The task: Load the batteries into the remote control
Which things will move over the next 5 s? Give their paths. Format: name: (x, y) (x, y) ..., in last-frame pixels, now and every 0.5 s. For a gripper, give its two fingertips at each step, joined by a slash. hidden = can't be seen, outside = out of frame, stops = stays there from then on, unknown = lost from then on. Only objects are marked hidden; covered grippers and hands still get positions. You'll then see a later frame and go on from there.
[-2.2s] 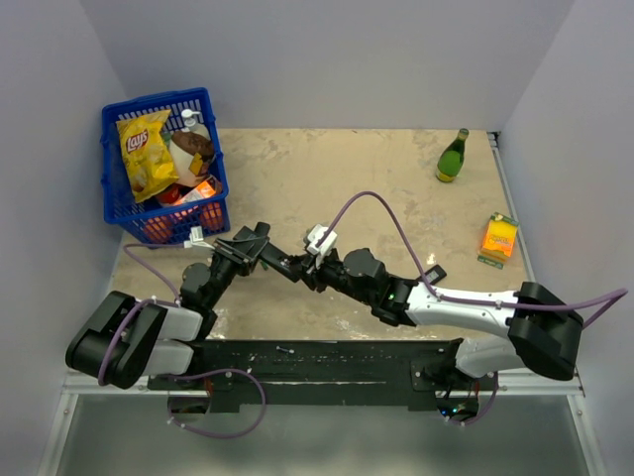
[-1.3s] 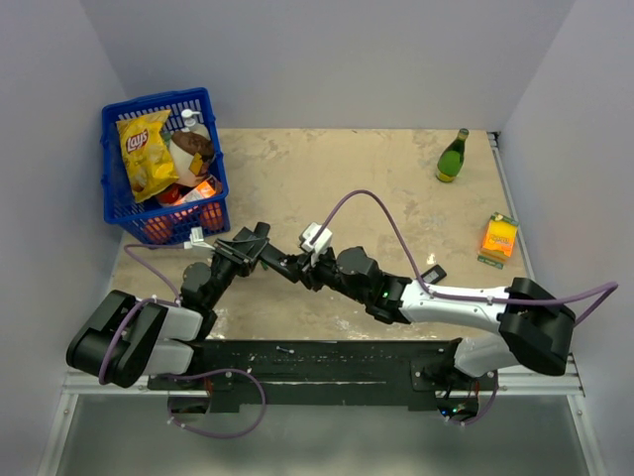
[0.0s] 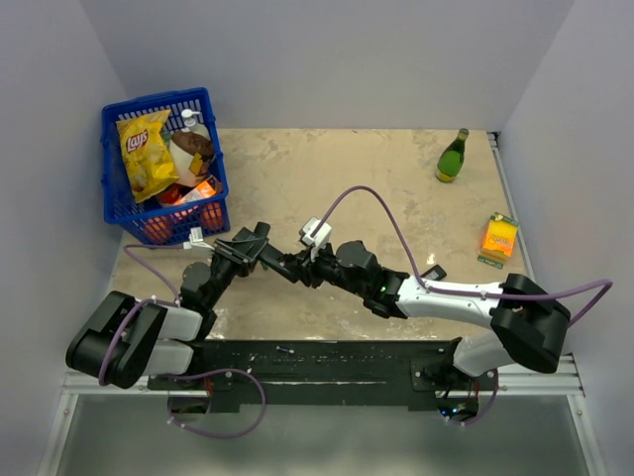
black remote control: (268, 255) (269, 256) (270, 256) (271, 259) (274, 263) (276, 264) (276, 265) (276, 266) (277, 268) stops
robot's left gripper: (267, 240)/(267, 238) (267, 240)/(267, 238) (268, 241)/(268, 239) (270, 242)/(271, 240) (275, 246)/(275, 244) (276, 247)/(277, 245) (277, 247)/(277, 246) (277, 247)/(278, 246) (279, 249)/(279, 248) (281, 251)/(281, 250) (282, 253)/(282, 252)
robot's right gripper: (287, 264)/(292, 258) (286, 265)/(291, 259) (285, 268)/(293, 258) (282, 273)/(297, 253) (294, 254)/(314, 236) (294, 266)/(305, 256) (293, 272)/(302, 264) (293, 275)/(300, 267) (292, 277)/(298, 270) (289, 280)/(294, 274) (289, 281)/(291, 278)

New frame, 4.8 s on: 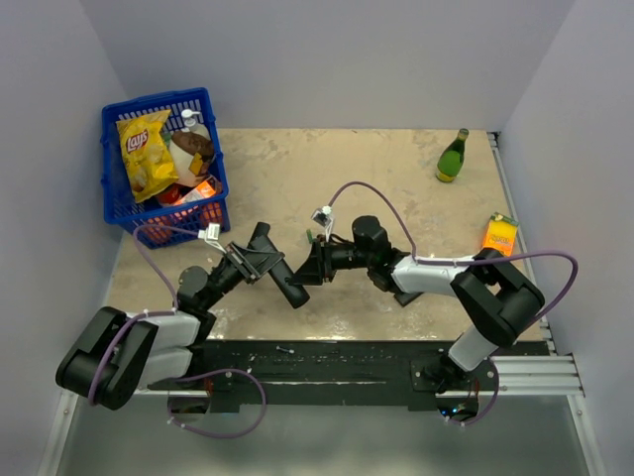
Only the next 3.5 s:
black remote control: (279, 272) (279, 273) (289, 294) (292, 295) (293, 290) (300, 283) (311, 278) (316, 278)
robot's left gripper: (282, 253)/(283, 253) (283, 254)/(284, 253) (293, 278)/(295, 276) (301, 285)/(303, 283) (293, 275)/(307, 269) (274, 268)/(296, 266) (246, 249)/(274, 247) (170, 243)/(202, 238)
robot's right gripper: (289, 281)/(292, 278) (290, 280)/(294, 275) (294, 275)/(312, 256) (298, 306)/(319, 286) (295, 311)/(316, 292) (304, 303)/(315, 294) (316, 303)/(338, 288) (342, 252)/(377, 243)

